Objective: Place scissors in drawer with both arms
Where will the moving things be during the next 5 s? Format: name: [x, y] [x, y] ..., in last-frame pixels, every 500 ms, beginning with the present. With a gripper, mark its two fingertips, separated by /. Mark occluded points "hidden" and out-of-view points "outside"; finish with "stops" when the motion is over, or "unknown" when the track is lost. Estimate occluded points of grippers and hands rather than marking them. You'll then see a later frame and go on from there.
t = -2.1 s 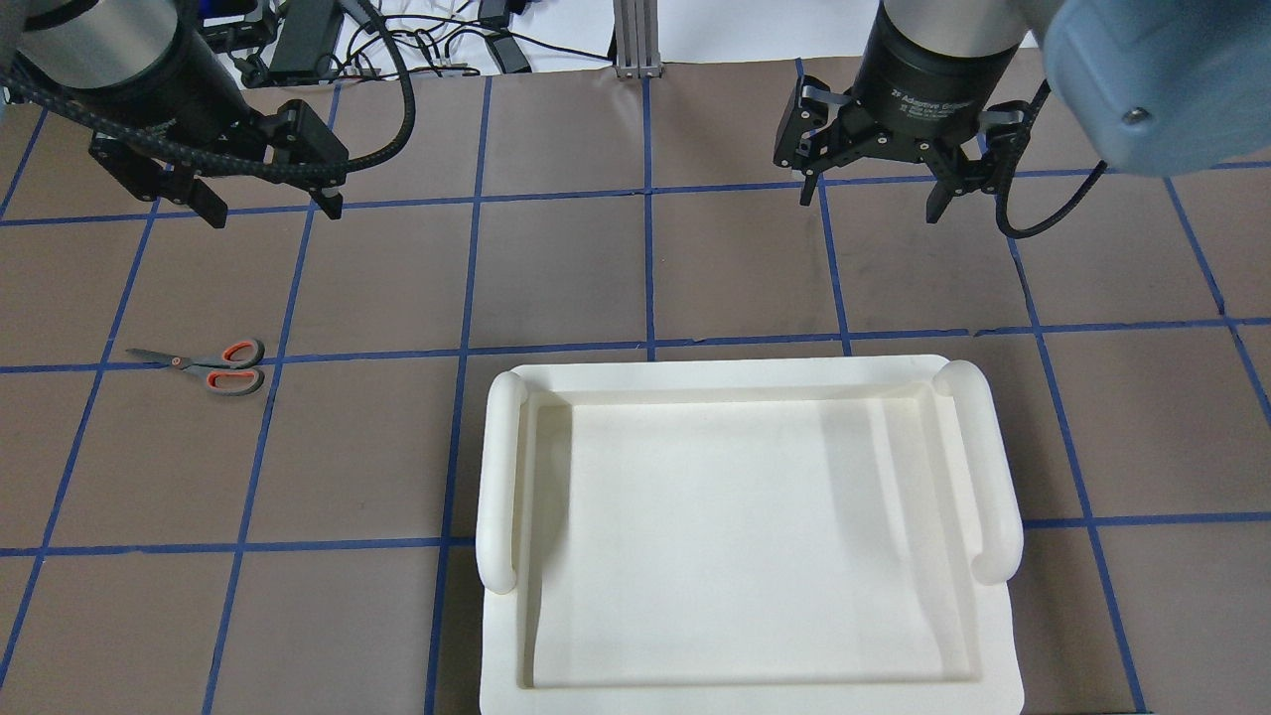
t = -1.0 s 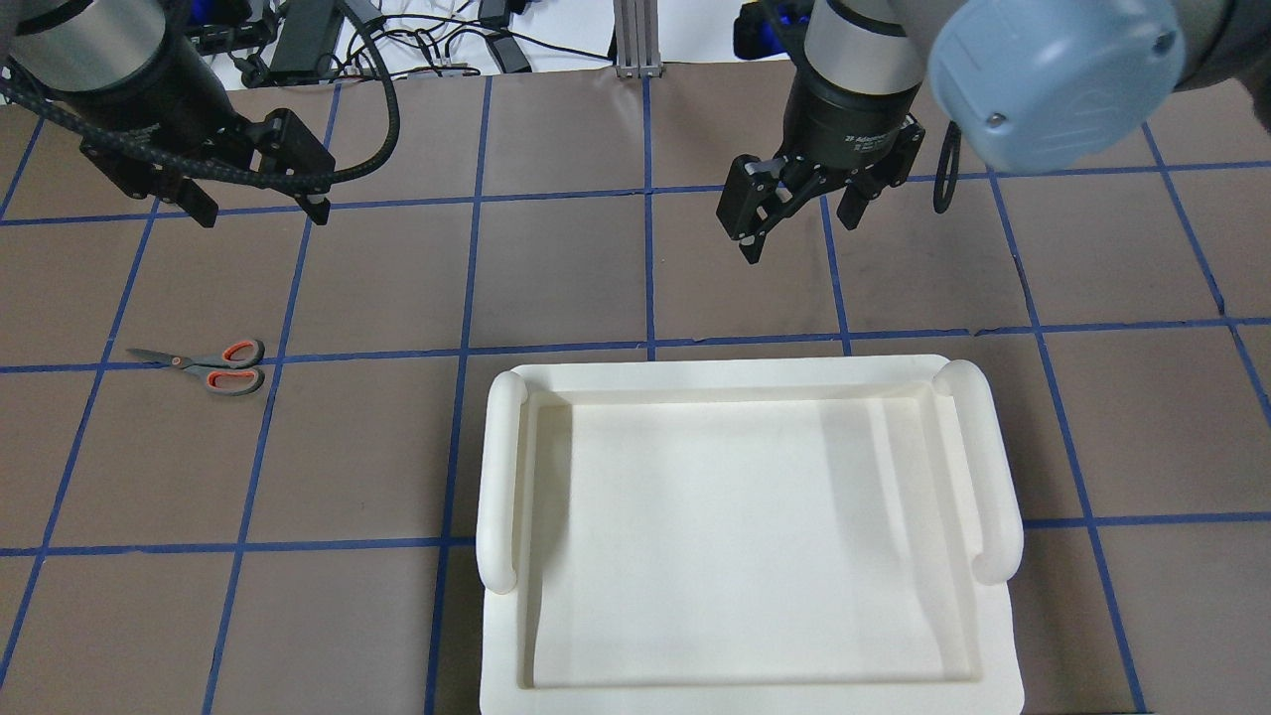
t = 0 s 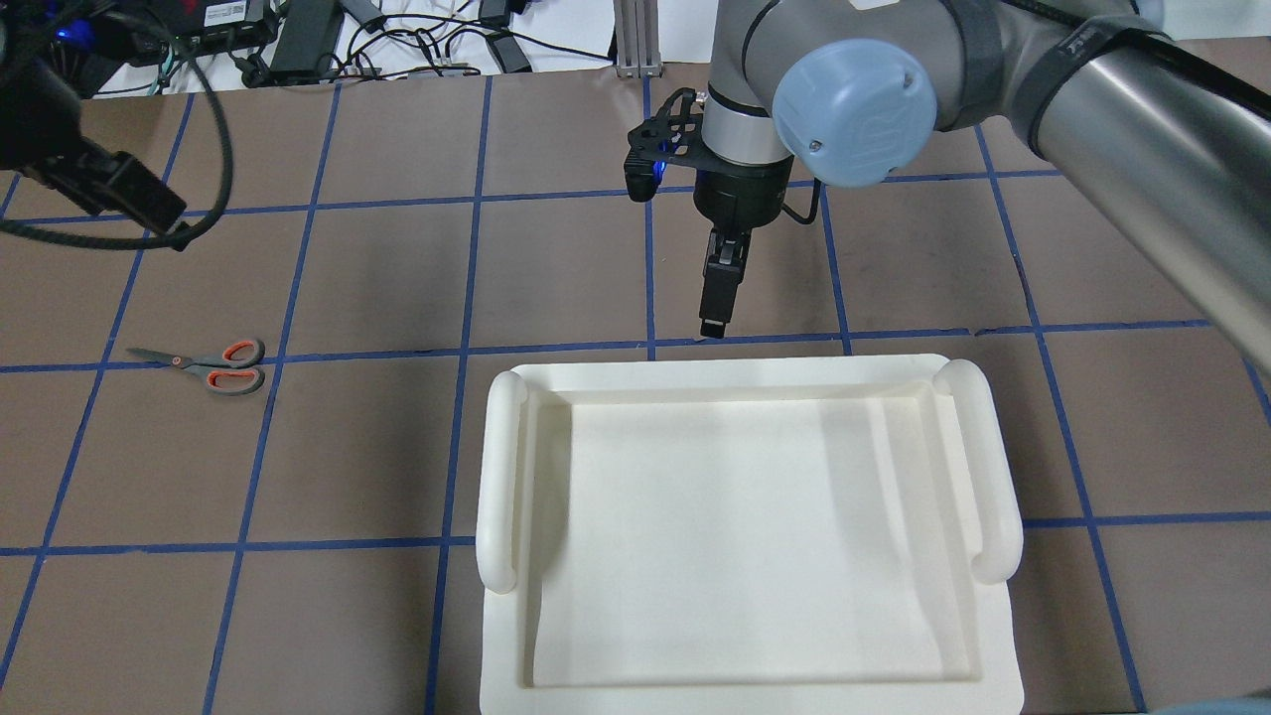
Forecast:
cabinet with white tray top: [749, 536] [749, 536] [749, 536] [749, 536] [749, 536] [749, 536] [749, 536] [749, 536] [749, 536] [749, 536] [739, 499]
robot's left gripper: [76, 219]/[144, 258] [58, 233]/[95, 288] [82, 240]/[80, 307] [147, 272]/[120, 335] [191, 310]/[162, 368] [192, 327]/[161, 384] [198, 339]/[167, 395] [205, 350]/[178, 403] [197, 365]/[182, 396] [195, 371]/[186, 391] [186, 359]/[177, 379]
robot's right gripper: [715, 339]/[723, 283] [721, 364]/[712, 318] [710, 364]/[700, 325] [696, 385]/[692, 347] [693, 390]/[686, 355] [706, 392]/[698, 356] [715, 407]/[707, 373] [716, 405]/[710, 379] [718, 397]/[712, 369] [713, 383]/[707, 356] [704, 363]/[698, 335]

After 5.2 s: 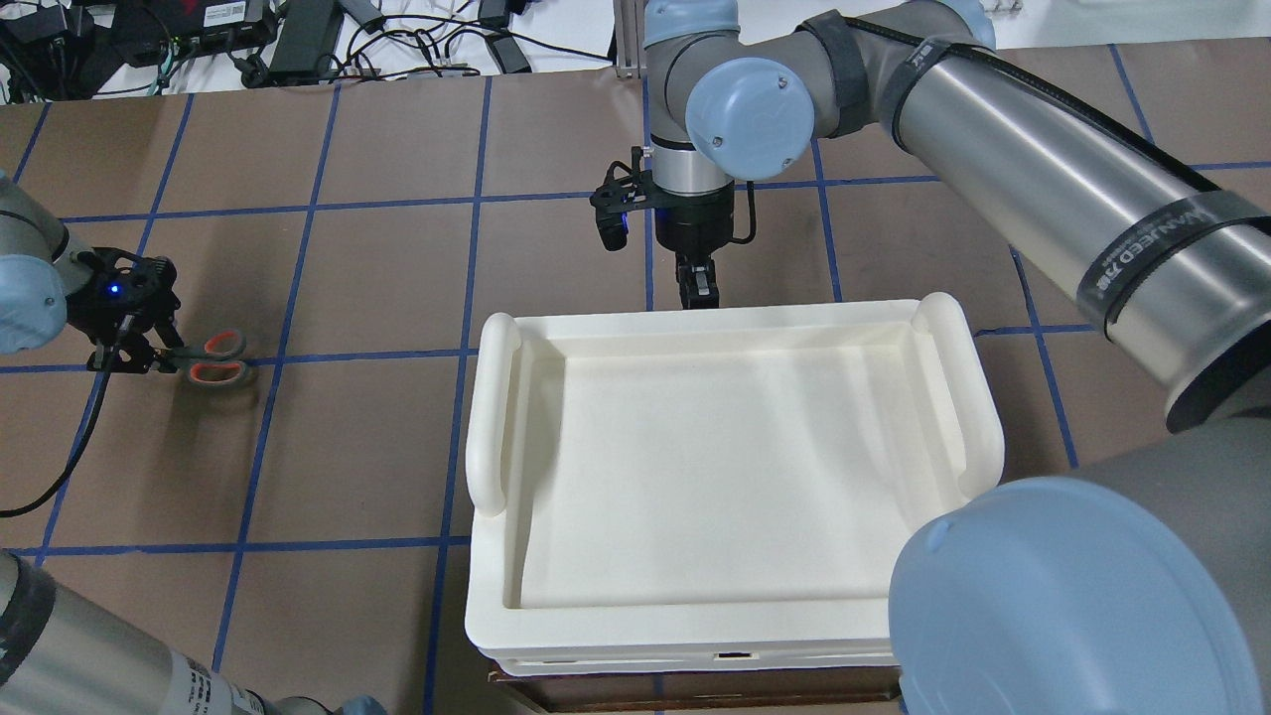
scissors with orange-grey handles: [191, 355] [183, 347] [175, 339] [167, 330] [176, 320] [200, 305] [229, 294] [258, 287] [290, 275] [381, 252] [489, 268]
wooden drawer with white handle: hidden hidden hidden [701, 367] [696, 353] [695, 344] [695, 339] stops
cabinet with white tray top: [735, 483] [737, 488] [739, 493] [741, 498] [744, 514] [746, 519] [747, 525] [748, 531] stops
robot's left gripper: [182, 351]/[173, 371] [174, 338]/[165, 359] [163, 324]/[154, 346] [160, 322]/[151, 344] [166, 316]/[157, 338] [193, 294]/[184, 317] [229, 280]/[220, 304] [260, 274]/[252, 299] [270, 273]/[262, 298] [357, 248]/[353, 275] [467, 265]/[467, 292]
robot's right gripper: [701, 356]/[695, 328] [697, 336]/[692, 308] [694, 319]/[689, 292] [690, 298]/[686, 270] [687, 279]/[683, 251] [685, 269]/[682, 241] [684, 259]/[680, 231] [689, 253]/[685, 224] [688, 228]/[684, 174] [723, 178]/[722, 105] [825, 191]/[852, 105]

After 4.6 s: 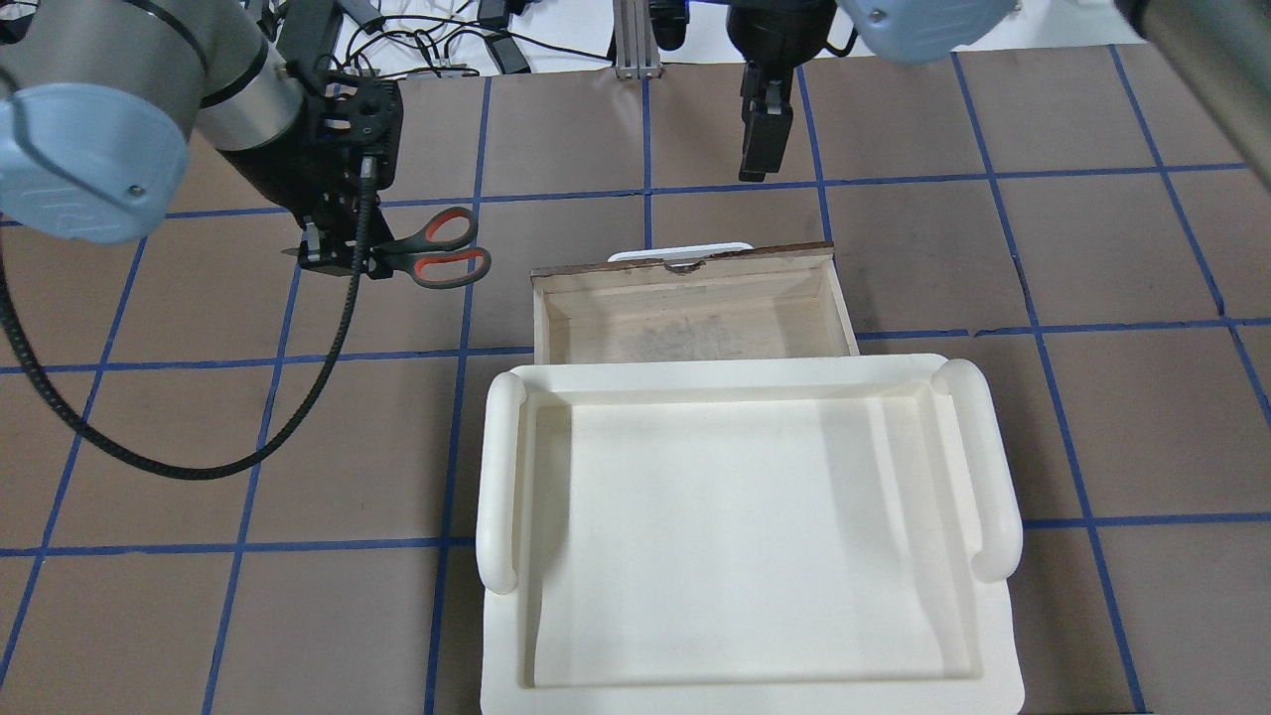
scissors with orange-grey handles: [407, 248] [512, 273] [614, 317] [676, 335] [685, 342] [690, 351] [693, 360] stops
robot's left gripper: [386, 248]/[382, 275] [487, 270]/[488, 297] [589, 307]/[593, 332] [650, 332]/[655, 357] [671, 349]/[676, 373] [675, 363]/[681, 387] [673, 354]/[681, 392] [657, 310]/[672, 377] [619, 274]/[636, 341] [490, 197]/[515, 260] [384, 170]/[447, 212]
robot's right gripper: [744, 174]/[746, 98] [833, 198]/[872, 115] [831, 206]/[922, 158] [829, 199]/[940, 182] [842, 203]/[958, 194] stops

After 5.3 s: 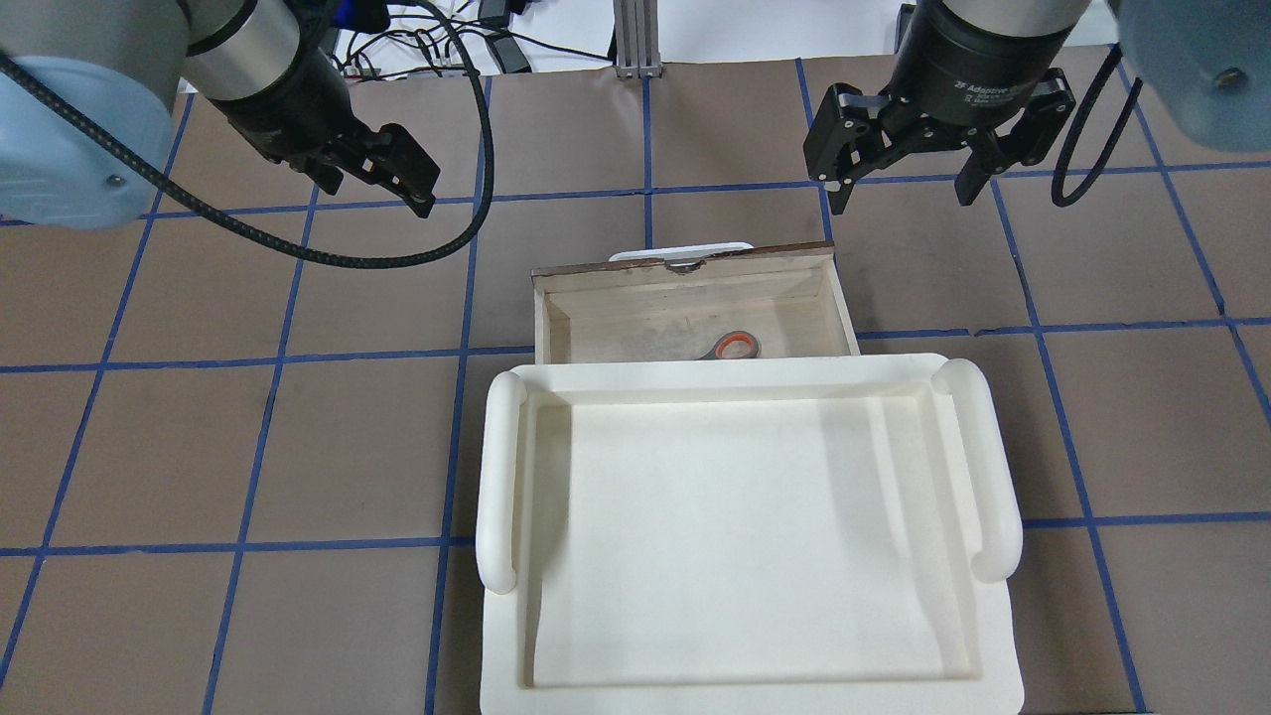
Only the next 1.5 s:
robot's left gripper: [343, 187]/[426, 208] [289, 217]/[389, 213] [277, 223]/[380, 214] [275, 233]/[379, 225]

